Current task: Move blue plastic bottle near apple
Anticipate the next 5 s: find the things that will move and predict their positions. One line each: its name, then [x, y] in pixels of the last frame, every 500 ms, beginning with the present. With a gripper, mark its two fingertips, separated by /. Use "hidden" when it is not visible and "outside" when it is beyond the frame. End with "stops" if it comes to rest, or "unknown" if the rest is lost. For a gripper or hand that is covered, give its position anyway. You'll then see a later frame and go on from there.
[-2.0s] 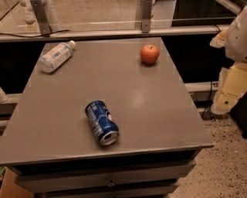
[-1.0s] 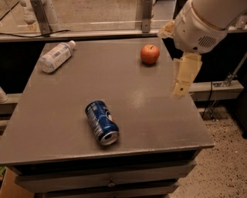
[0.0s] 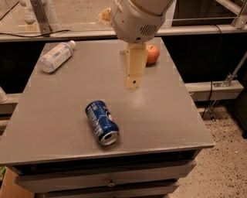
robot gripper with yellow fingers: [97, 22]/[132, 90] [71, 11]/[113, 75] [40, 5]/[93, 60] [32, 13]/[86, 59] [31, 15]/[85, 61] [32, 32]/[84, 69] [32, 36]/[80, 68] [30, 31]/[75, 65] [32, 34]/[76, 65] [37, 40]/[79, 68] [37, 43]/[78, 69]

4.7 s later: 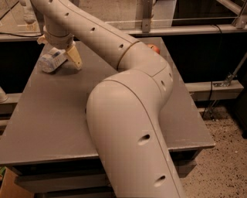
clear plastic bottle with blue and white label: [57, 57] [57, 57] [58, 57] [59, 55] [62, 50] [66, 44] [70, 39] [71, 33] [76, 18] [94, 6] [121, 2]
robot gripper with yellow fingers: [38, 42]/[80, 69] [38, 46]/[76, 69] [43, 51]/[70, 67] [47, 52]/[67, 64] [50, 46]/[70, 60] [53, 40]/[74, 56] [58, 34]/[79, 52] [58, 29]/[80, 46] [63, 14]/[86, 30] [82, 3]/[108, 13] [110, 0]/[135, 6]

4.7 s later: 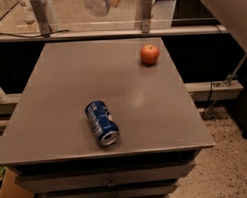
clear plastic bottle with blue and white label: [100, 2] [131, 1] [149, 2] [160, 3] [179, 6] [195, 11] [192, 22] [187, 28] [185, 32] [182, 39] [181, 46]
robot gripper with yellow fingers: [88, 0]/[115, 7] [121, 0]/[145, 5] [138, 0]/[162, 9] [148, 1]/[172, 14] [167, 5]/[190, 18] [184, 12]/[205, 26] [182, 22]/[200, 37] [177, 28]/[193, 43] [174, 32]/[191, 46] [171, 39]/[189, 52] [169, 48]/[188, 57]

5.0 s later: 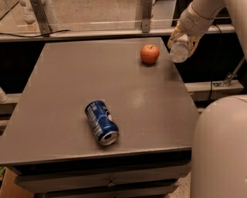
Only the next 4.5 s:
clear plastic bottle with blue and white label: [181, 46] [178, 52] [173, 61] [170, 68] [168, 70] [162, 71] [158, 72] [155, 72] stops
red apple: [150, 54] [150, 54] [150, 54] [150, 54] [149, 54] [144, 54] [140, 53] [137, 53] stops
robot gripper with yellow fingers: [169, 48]/[188, 57] [166, 54]/[187, 62] [162, 62]/[184, 68] [159, 69]/[180, 73] [157, 71]/[178, 74] [151, 73]/[173, 75] [145, 72]/[169, 76] [142, 65]/[170, 73] [142, 49]/[179, 66] [143, 32]/[189, 58]

